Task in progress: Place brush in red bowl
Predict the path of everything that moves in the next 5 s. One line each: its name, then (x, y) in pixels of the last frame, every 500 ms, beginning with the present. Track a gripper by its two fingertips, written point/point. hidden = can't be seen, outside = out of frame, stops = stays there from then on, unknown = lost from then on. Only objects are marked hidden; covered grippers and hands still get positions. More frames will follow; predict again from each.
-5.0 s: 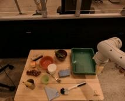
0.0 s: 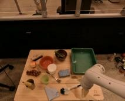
black and white dish brush: (72, 88) (73, 88) (73, 89) (73, 89) (73, 89) (73, 89) (73, 89) (73, 90) stops
robot's right gripper: (82, 96)/(77, 80) (80, 98)/(76, 82) (79, 98)/(75, 82) (78, 98)/(74, 82) (77, 98)/(73, 83) (77, 99)/(73, 83) (76, 98)/(73, 84) (75, 95)/(74, 87) (74, 90)/(74, 89) (75, 93)/(74, 86) (76, 98)/(73, 82)

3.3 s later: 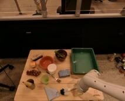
robot's right gripper: (75, 96)/(73, 86) (74, 91)/(74, 88) (74, 91)/(74, 88) (76, 96)/(74, 84) (76, 98)/(73, 82) (75, 98)/(73, 82) (75, 97)/(73, 82) (74, 95)/(73, 84) (74, 90)/(73, 88) (74, 89)/(74, 88) (75, 89)/(74, 88)

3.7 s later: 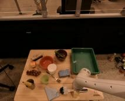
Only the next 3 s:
black and white dish brush: (73, 90) (74, 89) (74, 88) (74, 88) (74, 87) (75, 87) (76, 86)
robot's right gripper: (74, 93)/(73, 85) (74, 89)/(74, 89) (74, 89)/(74, 88) (74, 89)/(74, 88) (74, 88)/(74, 87) (75, 87)/(75, 86) (77, 86)/(77, 85)

